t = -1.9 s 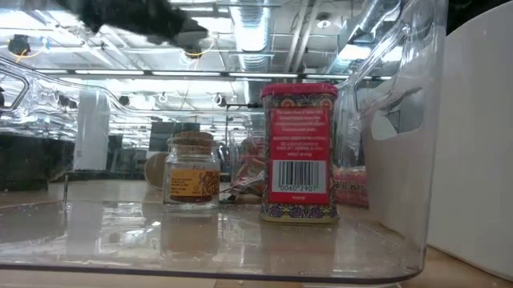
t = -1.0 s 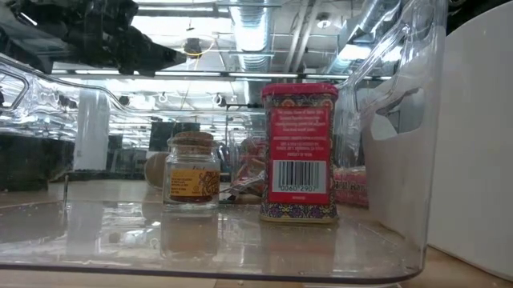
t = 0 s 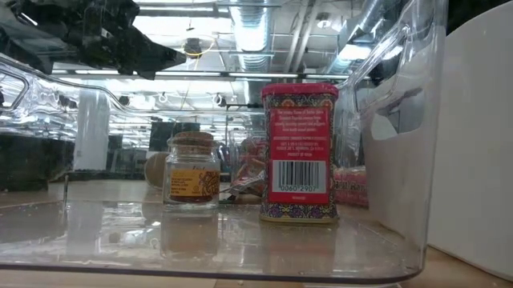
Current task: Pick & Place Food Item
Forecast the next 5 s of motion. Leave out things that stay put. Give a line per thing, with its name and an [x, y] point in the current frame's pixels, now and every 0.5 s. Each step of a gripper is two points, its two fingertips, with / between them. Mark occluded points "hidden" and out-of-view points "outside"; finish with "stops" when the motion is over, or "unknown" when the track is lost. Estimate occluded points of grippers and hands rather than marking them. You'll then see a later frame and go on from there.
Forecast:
pink and green snack bag: [359, 186] [359, 186] [359, 186] [359, 185] [363, 153] [329, 110] [292, 99] [283, 112] [284, 121] [289, 126] [278, 144]
robot's left gripper: [185, 58]/[185, 58] [185, 58]/[185, 58] [186, 57]/[186, 57] [186, 57]/[186, 57] [186, 58]/[186, 58] [185, 59]/[185, 59] [185, 59]/[185, 59] [186, 58]/[186, 58] [186, 52]/[186, 52] [187, 44]/[187, 44] [187, 45]/[187, 45]
robot's right gripper: [394, 108]/[376, 114] [367, 175]/[355, 176] [371, 180]/[359, 181] [368, 182]/[367, 182] [360, 143]/[360, 143] [319, 82]/[319, 82] [280, 67]/[280, 67] [270, 93]/[270, 93] [278, 95]/[278, 95] [284, 98]/[284, 98] [277, 120]/[277, 120]

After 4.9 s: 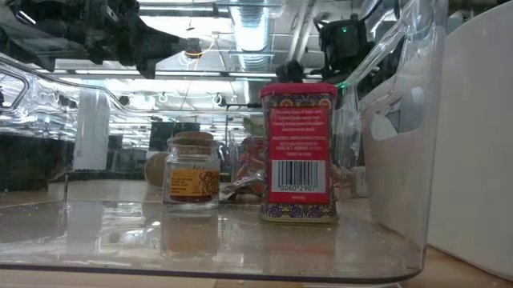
pink and green snack bag: [280, 141] [273, 155] [270, 158] stops
robot's left gripper: [187, 45]/[187, 45] [187, 46]/[187, 46] [187, 50]/[187, 50] [186, 57]/[186, 57] [237, 40]/[237, 40] [283, 104]/[284, 104] [288, 124]/[288, 128] [289, 133]/[289, 135] [289, 140]/[289, 143] [287, 147]/[287, 147] [286, 152]/[286, 152]
robot's right gripper: [279, 121]/[279, 121] [272, 115]/[273, 116] [260, 91]/[266, 97] [313, 61]/[317, 67] [351, 71]/[354, 76] [350, 77]/[353, 82] [351, 83]/[354, 88] stops

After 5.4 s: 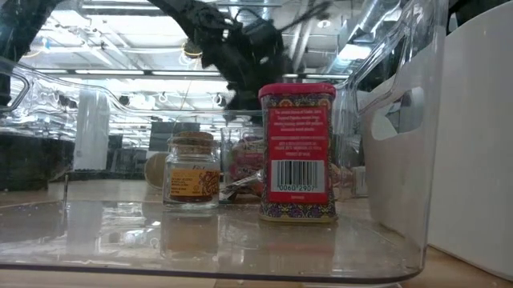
robot's left gripper: [290, 137]/[290, 137] [274, 110]/[274, 110] [287, 134]/[287, 134] [289, 129]/[289, 129] [277, 134]/[276, 134] [269, 141]/[268, 142] [271, 103]/[269, 102] [228, 55]/[225, 53] [190, 24]/[188, 23] [187, 51]/[185, 51] [188, 49]/[186, 48]
robot's right gripper: [351, 85]/[354, 90] [350, 84]/[353, 89] [350, 84]/[353, 89] [351, 86]/[353, 90] [351, 88]/[354, 93] [351, 88]/[354, 92] [352, 95]/[355, 99] [362, 128]/[366, 129] [345, 111]/[349, 113] [329, 128]/[329, 127] [324, 159]/[324, 158]

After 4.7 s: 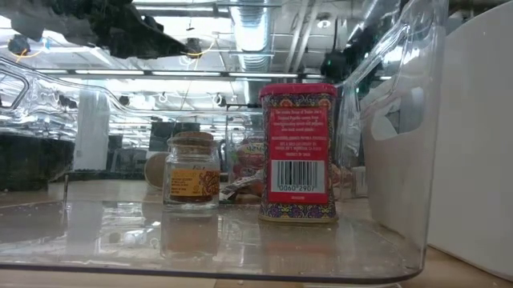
pink snack packet: [327, 179] [327, 179] [327, 179] [327, 179] [327, 179] [323, 171] [310, 145] [297, 120] [279, 111] [271, 121] [270, 125]
robot's right gripper: [329, 145]/[329, 144] [322, 160]/[321, 160] [326, 169]/[325, 169] [329, 170]/[328, 170] [329, 170]/[329, 170] [331, 155]/[331, 155] [332, 113]/[332, 113] [310, 95]/[310, 95] [274, 90]/[274, 90] [266, 106]/[266, 106] [267, 106]/[267, 106]

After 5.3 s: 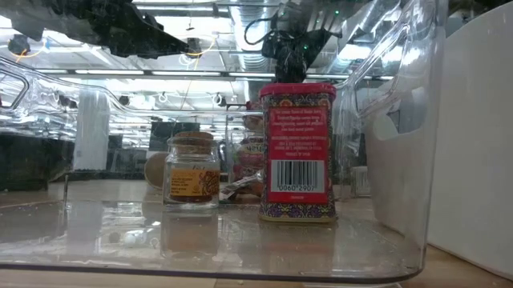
pink snack packet: [270, 125] [270, 128] [270, 130] [269, 133] [268, 138] stops
robot's left gripper: [188, 49]/[186, 48] [188, 49]/[186, 48] [188, 49]/[186, 48] [188, 49]/[186, 48] [188, 48]/[186, 48] [188, 49]/[186, 48] [188, 49]/[186, 48] [183, 66]/[181, 65] [181, 43]/[179, 42] [165, 36]/[163, 35] [164, 37]/[163, 36]
robot's right gripper: [267, 105]/[267, 105] [267, 108]/[267, 108] [267, 115]/[267, 115] [266, 114]/[266, 114] [265, 135]/[265, 135] [264, 133]/[264, 133] [263, 121]/[265, 123] [305, 85]/[302, 92] [361, 70]/[355, 80] [380, 48]/[371, 59] [380, 48]/[371, 60]

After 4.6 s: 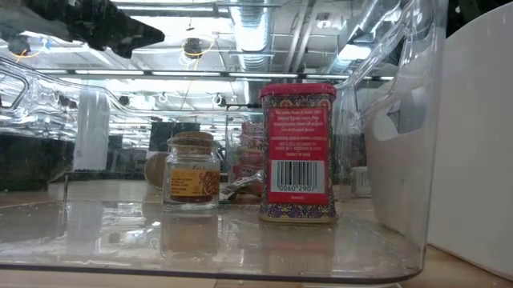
tan spice bottle: [165, 170] [165, 170] [165, 170] [165, 170] [165, 170] [165, 170] [163, 170] [164, 157] [173, 127] [183, 97] [200, 53]
robot's left gripper: [164, 37]/[163, 36] [165, 39]/[164, 37] [172, 39]/[169, 37] [175, 16]/[197, 17] [181, 74]/[203, 68] [180, 137]/[204, 133] [171, 163]/[200, 159] [167, 185]/[197, 181] [169, 183]/[190, 181] [182, 139]/[202, 132] [197, 56]/[208, 35]
robot's right gripper: [380, 48]/[371, 59] [380, 48]/[371, 60] [380, 48]/[372, 60] [381, 48]/[372, 60] [383, 44]/[372, 57] [383, 44]/[372, 57] [385, 42]/[373, 55] [386, 40]/[374, 54] [386, 41]/[374, 54] [387, 39]/[374, 53] [388, 20]/[374, 31]

